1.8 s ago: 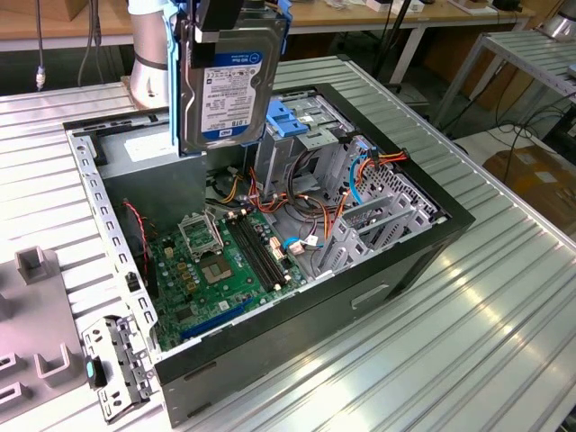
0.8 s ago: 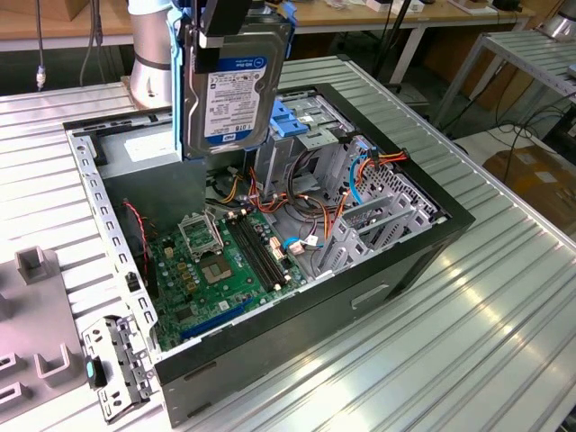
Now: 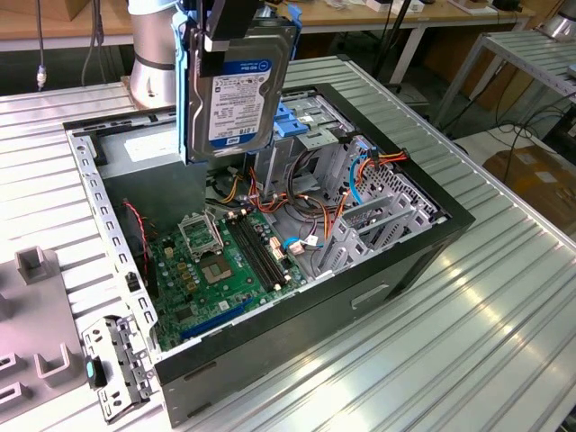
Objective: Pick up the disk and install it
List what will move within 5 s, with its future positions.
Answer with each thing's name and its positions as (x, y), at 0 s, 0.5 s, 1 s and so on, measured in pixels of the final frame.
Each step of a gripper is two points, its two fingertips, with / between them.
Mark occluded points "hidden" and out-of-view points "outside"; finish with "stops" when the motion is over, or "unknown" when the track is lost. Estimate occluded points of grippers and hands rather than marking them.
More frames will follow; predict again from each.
hard disk in blue caddy: (234, 88) (243, 87) (254, 86) (260, 86) (265, 88) (269, 94) (274, 100) (293, 111) (318, 123) (327, 129) (336, 131)
gripper: (202, 58)/(214, 74) (214, 57)/(226, 72) (225, 55)/(237, 71) (232, 55)/(245, 70) (234, 57)/(247, 72) (238, 61)/(250, 77) (245, 70)/(258, 86) (269, 84)/(283, 100) (292, 93)/(307, 109) (300, 100)/(316, 116) (309, 103)/(325, 120)

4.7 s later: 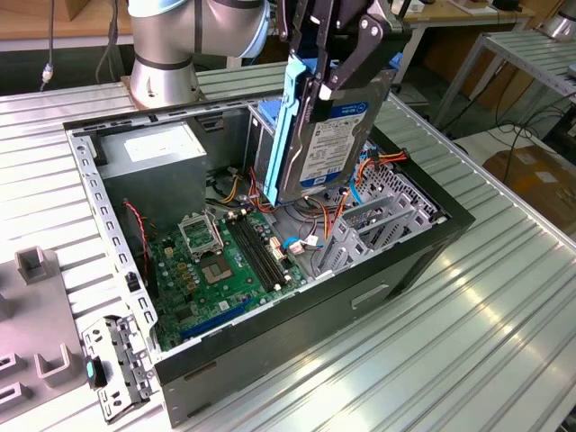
hard disk in blue caddy: (330, 131) (339, 130) (348, 129) (357, 128) (366, 127) (371, 127) (373, 127) (373, 127) (375, 127) (382, 129) (389, 132)
gripper: (303, 101)/(319, 118) (314, 104)/(330, 120) (324, 102)/(341, 119) (337, 100)/(353, 116) (344, 99)/(361, 114) (351, 97)/(368, 112) (352, 97)/(369, 112) (352, 97)/(369, 112) (355, 96)/(372, 111) (359, 104)/(376, 119) (369, 106)/(386, 121)

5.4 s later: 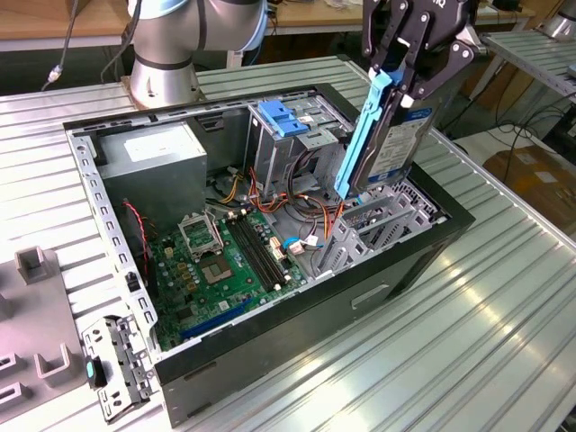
hard disk in blue caddy: (395, 133) (397, 140) (399, 147) (399, 154) (399, 162) (398, 167) (397, 170) (395, 173) (392, 177) (390, 182) (387, 186)
gripper: (379, 107)/(396, 121) (385, 115)/(402, 129) (384, 117)/(402, 132) (388, 131)/(405, 145) (387, 136)/(404, 151) (388, 141)/(404, 156) (387, 144)/(403, 159) (386, 146)/(401, 161) (384, 149)/(400, 165) (382, 154)/(397, 169) (378, 161)/(393, 176)

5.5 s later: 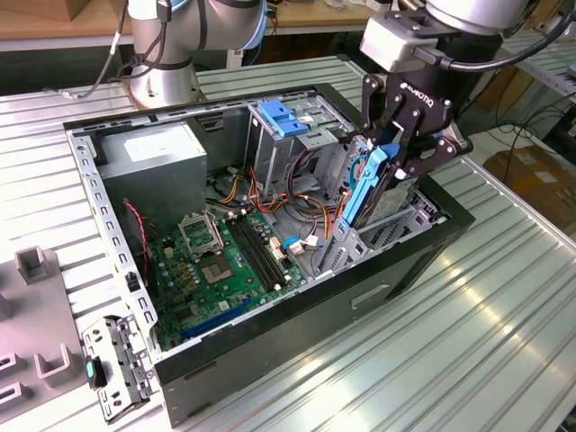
hard disk in blue caddy: (384, 191) (382, 196) (379, 200) (377, 205) (376, 206) (367, 224) (363, 231) stops
gripper: (374, 169)/(388, 184) (371, 176)/(385, 191) (368, 182)/(381, 197) (366, 186)/(379, 201) (366, 186)/(379, 201) (365, 186)/(380, 201) (367, 188)/(377, 199) (372, 195)/(372, 196) stops

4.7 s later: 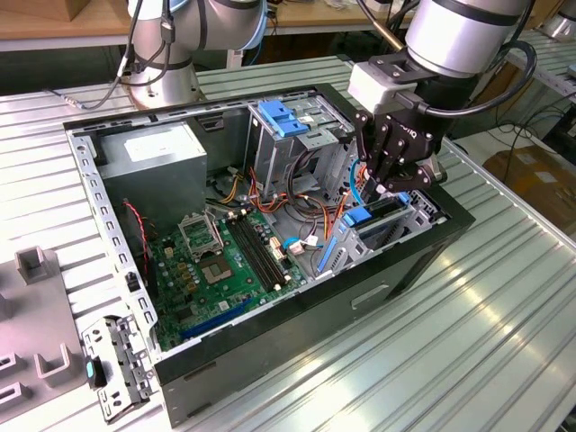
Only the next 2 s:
gripper: (371, 196)/(372, 197) (372, 196)/(372, 197) (380, 193)/(381, 193) stops

